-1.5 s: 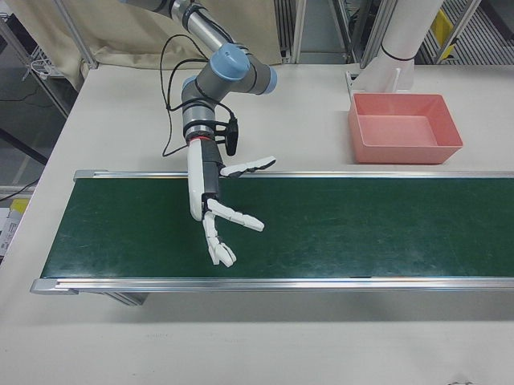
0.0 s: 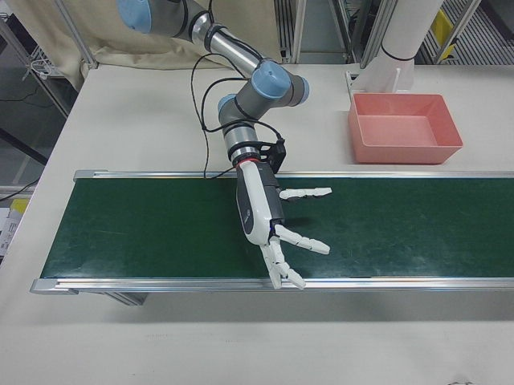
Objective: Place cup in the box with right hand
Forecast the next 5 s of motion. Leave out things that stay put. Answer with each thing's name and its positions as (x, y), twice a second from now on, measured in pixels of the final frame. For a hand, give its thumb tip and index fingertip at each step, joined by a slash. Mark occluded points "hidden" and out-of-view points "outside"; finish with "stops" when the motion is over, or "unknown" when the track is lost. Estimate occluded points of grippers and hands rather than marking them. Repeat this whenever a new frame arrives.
blue plastic cup: hidden hidden hidden hidden (512, 219) (472, 219) (428, 219) (380, 218) (331, 216) (319, 208) (340, 173)
white five-fingered robot hand: (330, 190)/(328, 250) (333, 191)/(330, 251) (335, 192)/(332, 251) (334, 191)/(331, 253) (333, 190)/(330, 255) (335, 190)/(333, 253) (338, 189)/(337, 250) (338, 190)/(338, 248) (339, 190)/(339, 246) (337, 189)/(332, 239) (354, 157)/(356, 202)

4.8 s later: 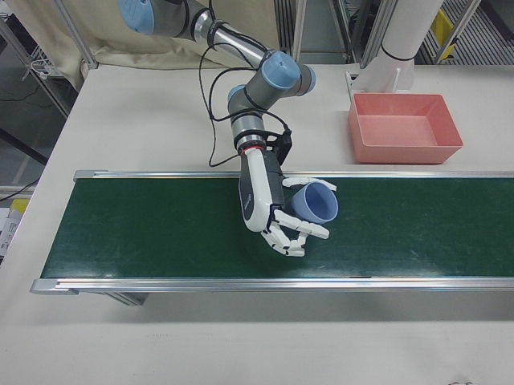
blue plastic cup: (315, 204) (367, 140) (414, 83) (413, 90) (411, 97) (411, 108) (411, 128) (413, 119) stops
white five-fingered robot hand: (336, 188)/(328, 235) (374, 123)/(387, 165) (408, 64)/(440, 102) (410, 71)/(436, 107) (413, 78)/(433, 112) (414, 78)/(431, 114) (411, 57)/(432, 107) (363, 65)/(374, 121) (297, 73)/(294, 131) (219, 81)/(201, 139) (141, 90)/(107, 146)

